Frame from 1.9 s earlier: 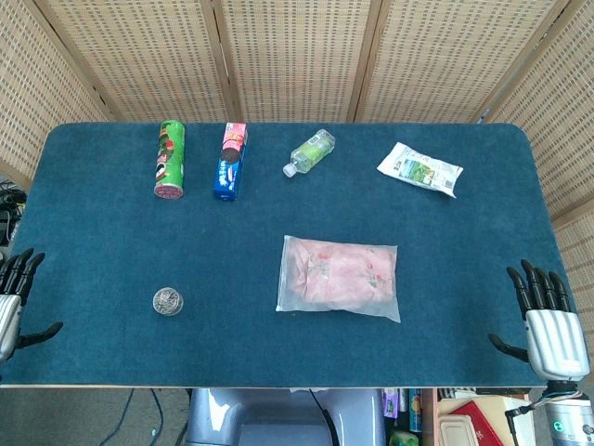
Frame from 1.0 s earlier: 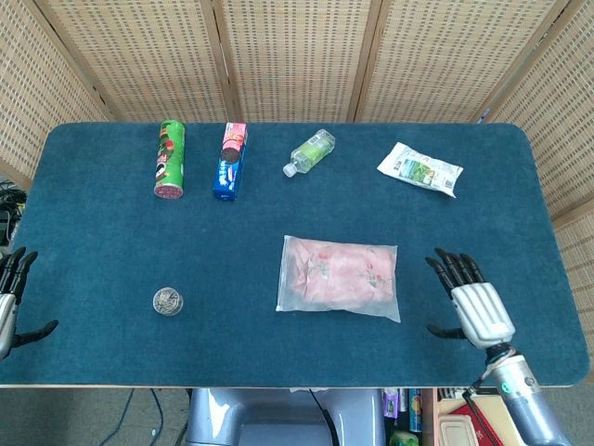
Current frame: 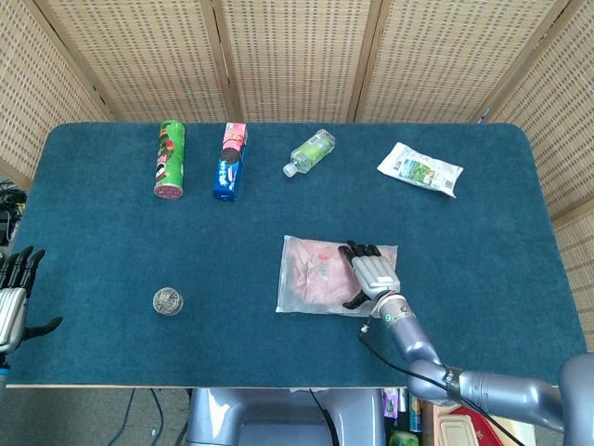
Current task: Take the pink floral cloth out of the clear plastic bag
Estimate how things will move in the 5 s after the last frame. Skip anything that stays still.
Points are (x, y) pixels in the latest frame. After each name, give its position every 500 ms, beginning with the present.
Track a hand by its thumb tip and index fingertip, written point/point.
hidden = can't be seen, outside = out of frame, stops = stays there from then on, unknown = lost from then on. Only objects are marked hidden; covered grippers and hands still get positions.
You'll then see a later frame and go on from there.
clear plastic bag: (338, 279) (336, 280) (329, 280) (298, 271) (270, 263) (260, 261) (258, 261) (260, 264) (261, 267) stops
pink floral cloth: (340, 275) (337, 277) (330, 277) (299, 268) (271, 261) (261, 259) (260, 259) (262, 263) stops
left robot hand: (61, 319)/(45, 250) (61, 319)/(45, 251) (64, 318)/(47, 250) (99, 286)/(93, 220) (155, 263)/(162, 210) (196, 265)/(211, 217) (218, 265)/(234, 225) (226, 260)/(238, 233) (227, 259)/(238, 235) (231, 255)/(238, 238) (234, 251)/(240, 237)
right robot hand: (343, 305)/(340, 247) (346, 300)/(342, 259) (342, 297)/(339, 265) (314, 288)/(307, 256) (287, 281)/(279, 248) (277, 280)/(269, 247) (273, 281)/(266, 247) (274, 283)/(266, 249) (274, 287)/(266, 252) (290, 292)/(270, 239) (323, 297)/(289, 251)

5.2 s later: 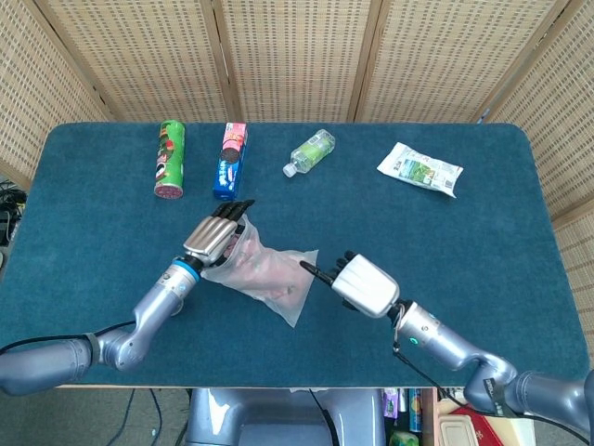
clear plastic bag: (264, 269) (265, 269) (265, 269) (265, 269) (265, 269) (265, 269) (265, 270) (265, 271) (262, 268) (262, 255) (297, 241)
pink floral cloth: (265, 267) (266, 267) (266, 267) (266, 267) (266, 267) (266, 267) (266, 268) (266, 269) (264, 265) (246, 251) (192, 229)
left robot hand: (236, 250)/(241, 236) (239, 250)/(244, 236) (239, 251)/(244, 237) (239, 251)/(244, 237) (239, 251)/(244, 237) (238, 252)/(243, 238) (237, 252)/(242, 237) (236, 252)/(241, 237) (231, 248)/(237, 233) (207, 235)/(216, 216) (149, 223)/(155, 196)
right robot hand: (340, 299)/(301, 263) (314, 322)/(298, 335) (296, 313)/(288, 326) (291, 308)/(284, 321) (284, 306)/(276, 321) (279, 304)/(271, 319) (278, 304)/(272, 317) (278, 304)/(274, 314) (279, 301)/(276, 311) (299, 286)/(293, 297) (348, 262)/(339, 273)

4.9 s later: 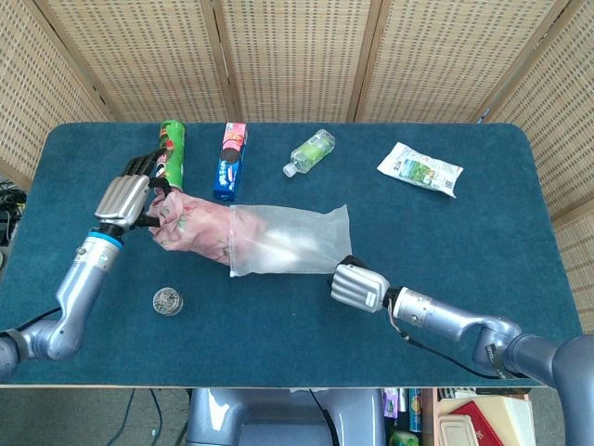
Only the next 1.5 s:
clear plastic bag: (290, 241) (328, 245) (336, 241) (336, 239)
pink floral cloth: (206, 230) (133, 227) (118, 235) (118, 240)
left robot hand: (162, 223)/(168, 195) (99, 225)/(102, 200) (85, 234)/(72, 178) (72, 268)/(45, 197)
right robot hand: (340, 264)/(331, 275) (380, 255)/(369, 267) (403, 258)/(384, 243) (431, 281)/(422, 232)

